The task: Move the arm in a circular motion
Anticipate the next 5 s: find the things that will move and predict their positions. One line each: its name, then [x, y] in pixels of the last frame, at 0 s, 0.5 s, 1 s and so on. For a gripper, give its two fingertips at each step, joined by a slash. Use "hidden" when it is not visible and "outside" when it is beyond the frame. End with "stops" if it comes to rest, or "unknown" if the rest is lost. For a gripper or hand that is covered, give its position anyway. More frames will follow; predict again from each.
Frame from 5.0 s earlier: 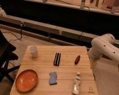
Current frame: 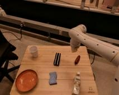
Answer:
robot's right gripper: [73, 53]/[73, 52] [71, 53]/[70, 52] [69, 54]/[69, 53] [68, 54]/[68, 53] [68, 55]/[68, 54] [69, 54]/[69, 53] stops

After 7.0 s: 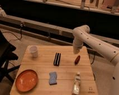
robot's right gripper: [76, 55]/[76, 54] [75, 59]/[74, 58] [65, 59]/[65, 58] [63, 54]/[62, 53] [69, 51]/[69, 50] [75, 53]/[75, 53] [76, 59]/[75, 58] [64, 60]/[63, 59] [57, 56]/[56, 54] [64, 54]/[63, 54] [66, 53]/[66, 53]

